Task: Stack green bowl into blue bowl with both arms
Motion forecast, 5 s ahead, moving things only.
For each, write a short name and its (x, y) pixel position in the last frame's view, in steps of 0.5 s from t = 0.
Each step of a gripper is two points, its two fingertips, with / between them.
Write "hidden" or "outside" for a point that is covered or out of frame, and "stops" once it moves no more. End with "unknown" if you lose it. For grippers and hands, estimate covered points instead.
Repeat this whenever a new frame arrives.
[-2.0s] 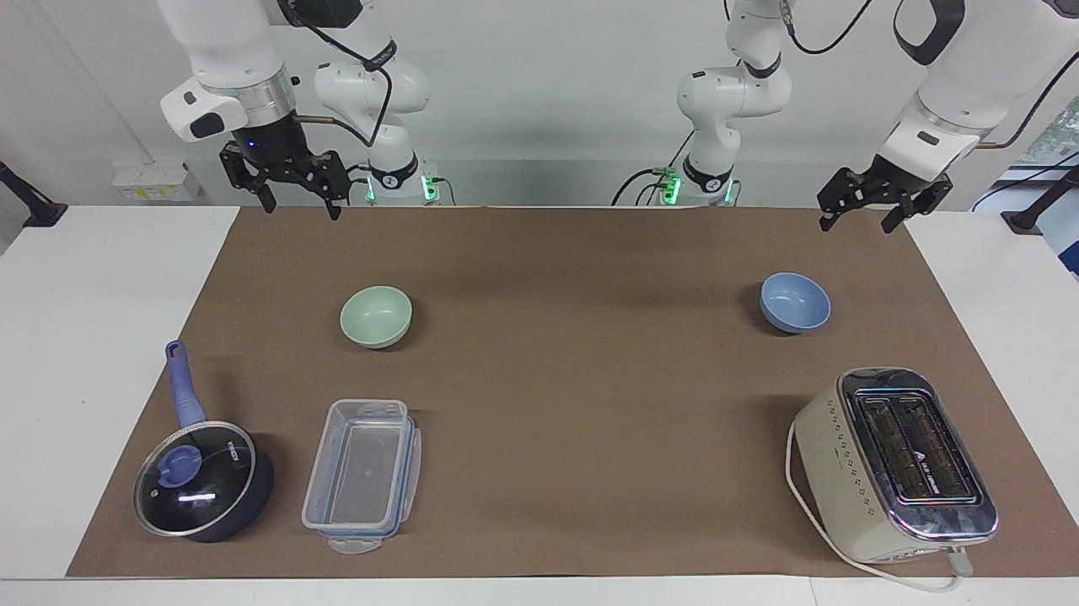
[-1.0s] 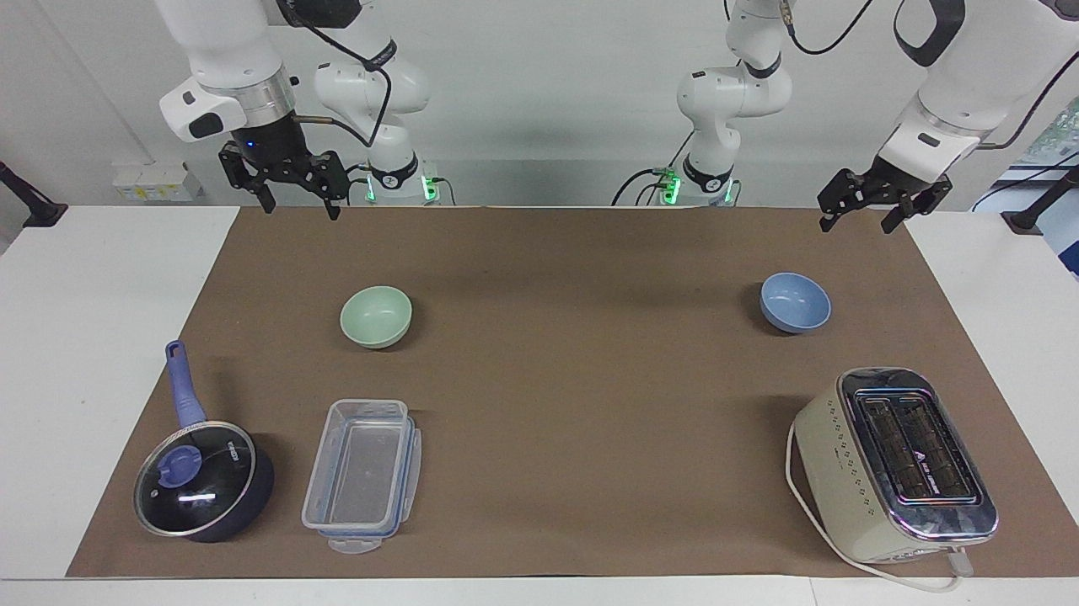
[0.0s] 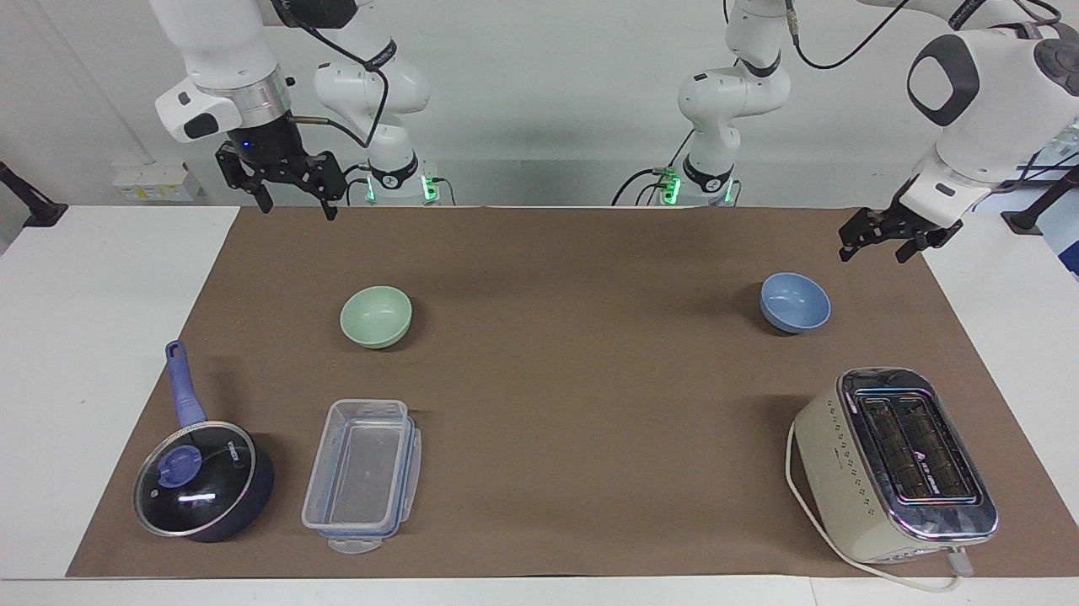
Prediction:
blue bowl: (796, 303) (796, 303) (796, 303) (796, 303) (795, 302) (787, 297) (794, 289) (790, 283) (750, 282) (681, 286) (618, 288)
robot's left gripper: (849, 256)/(902, 256) (849, 274)/(899, 274) (837, 290)/(885, 291) (816, 296)/(859, 297) (800, 298)/(836, 300) (813, 301)/(816, 302) (822, 296)/(825, 297) (827, 286)/(830, 286) (786, 290)/(789, 290) (711, 291)/(714, 291) (644, 295)/(647, 295)

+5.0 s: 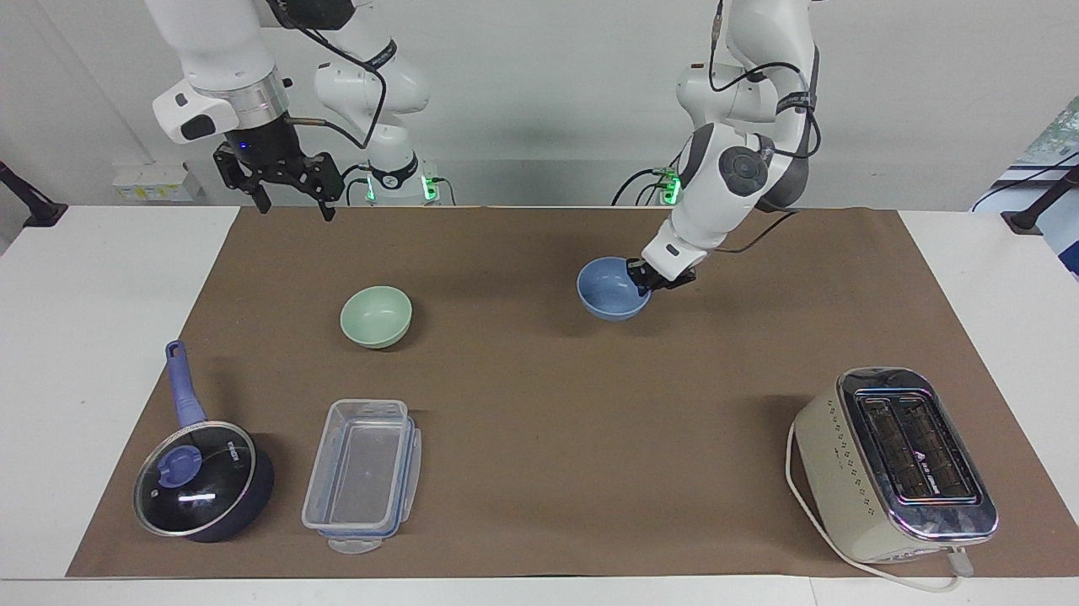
blue bowl: (614, 288) (580, 288) stops
robot's left gripper: (640, 295)/(643, 295) (606, 294)/(609, 295) (597, 296)/(624, 298) (649, 301)/(691, 300) (740, 301)/(787, 299) (810, 277)/(863, 274) (816, 252)/(871, 249) (817, 247)/(872, 244) stops
robot's right gripper: (268, 208)/(328, 215) (268, 208)/(328, 215) (268, 208)/(328, 215) (268, 208)/(328, 215) (268, 208)/(328, 215) (272, 215)/(331, 222) (298, 262)/(352, 268) (313, 293)/(360, 300) (318, 306)/(361, 314) (324, 313)/(366, 320) (324, 315)/(364, 321)

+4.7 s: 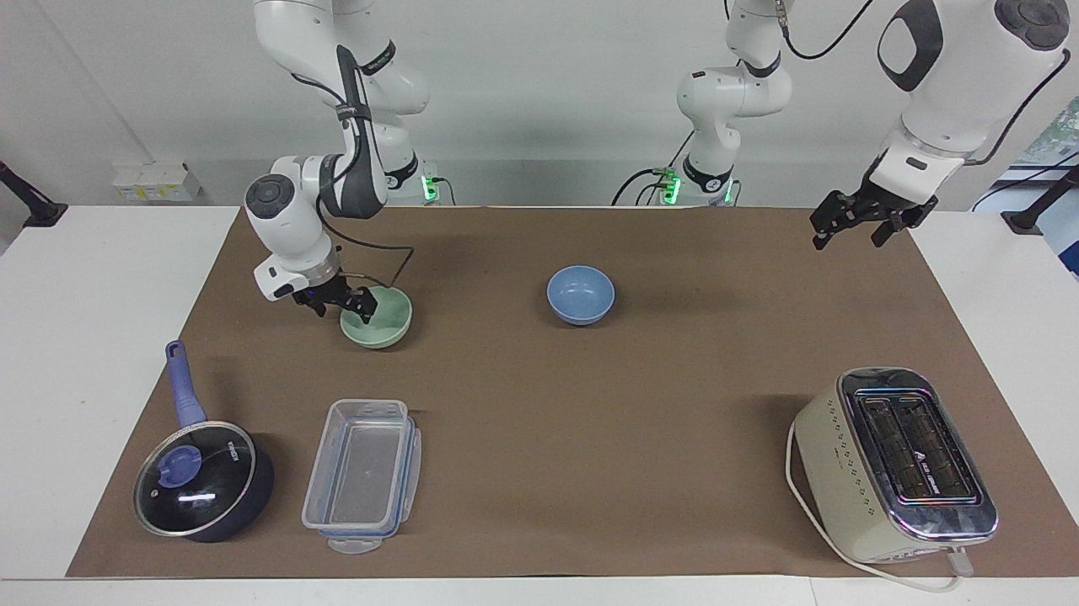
green bowl: (376, 316) (376, 316) (395, 308) (441, 285) (507, 261) (557, 261) (582, 272) (582, 284) stops
robot's right gripper: (324, 314)/(366, 321) (338, 319)/(360, 322) (353, 319)/(355, 319) (409, 287)/(412, 287) (481, 263)/(484, 263) (536, 271)/(538, 270) (548, 280)/(550, 280) (550, 291)/(552, 291) (551, 291)/(555, 291) (546, 293)/(561, 290) (489, 288)/(535, 282)

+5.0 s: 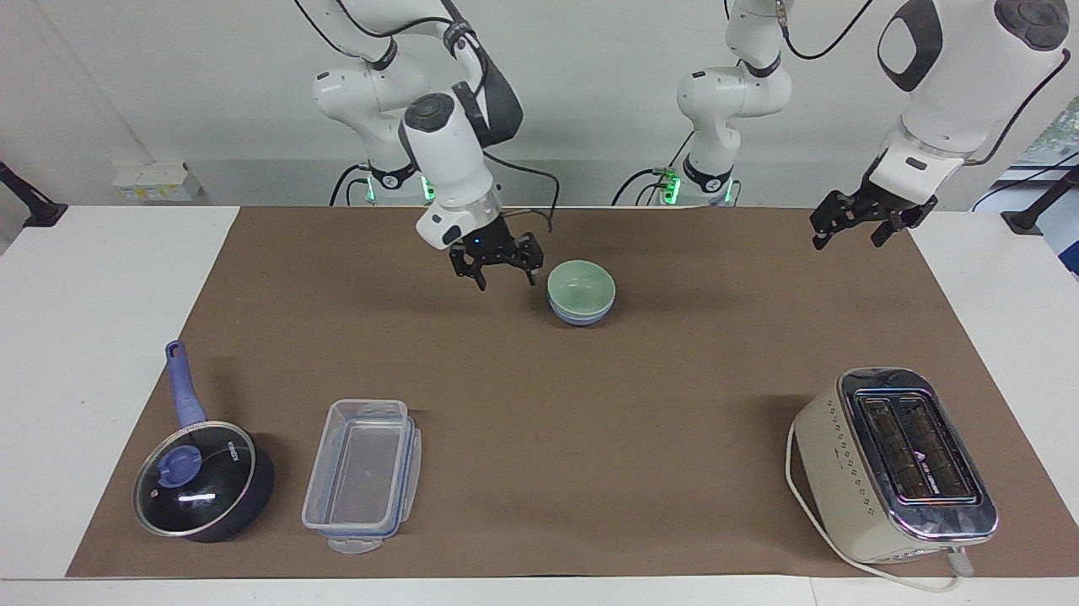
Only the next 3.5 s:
robot's right gripper: (483, 287)/(529, 282) (381, 277)/(431, 280) (296, 232)/(352, 237) (259, 209)/(320, 217) (265, 210)/(325, 218) stops

